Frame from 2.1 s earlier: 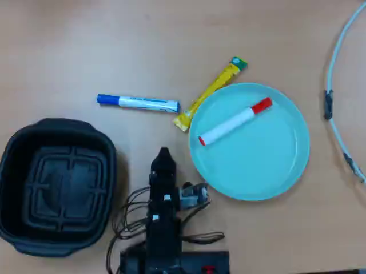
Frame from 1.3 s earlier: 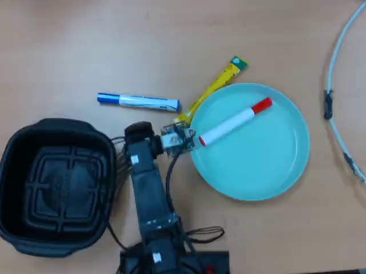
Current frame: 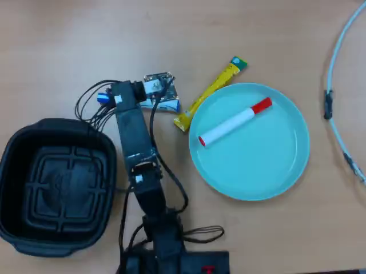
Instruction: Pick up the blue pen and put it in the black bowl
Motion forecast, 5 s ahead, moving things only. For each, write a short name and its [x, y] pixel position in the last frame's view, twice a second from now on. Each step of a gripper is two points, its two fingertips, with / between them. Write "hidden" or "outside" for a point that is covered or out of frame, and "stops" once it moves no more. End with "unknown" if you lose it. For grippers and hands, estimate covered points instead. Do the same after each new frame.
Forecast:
blue marker pen: [138, 103] [138, 103] [138, 103] [138, 103] [138, 103] [138, 104] [137, 105] [131, 105] [114, 108] [88, 119] [70, 137]
gripper: [130, 94]/[130, 110] [129, 90]/[129, 106] [131, 87]/[130, 109] [134, 89]/[131, 110] [139, 93]/[135, 113] [139, 97]/[135, 115] [137, 113]/[136, 115] [129, 113]/[129, 115] [118, 105]/[118, 108] [98, 104]/[98, 107] [65, 138]/[66, 141]

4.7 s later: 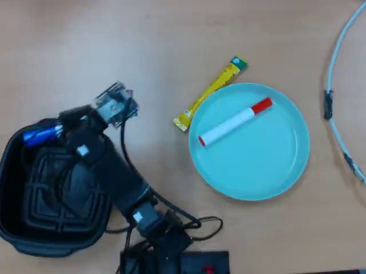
blue marker pen: [76, 124] [64, 149] [61, 167] [63, 175] [63, 180] [60, 184] [62, 186] [62, 186] [61, 179] [61, 174] [61, 174]
gripper: [76, 118]/[77, 121] [61, 145]/[62, 148] [53, 164]/[55, 166] [55, 171]/[57, 173] [57, 177]/[59, 179] [51, 181]/[52, 183] [55, 183]/[56, 185] [52, 181]/[54, 185] [43, 170]/[54, 185] [54, 153]/[64, 171] [119, 118]/[123, 137]

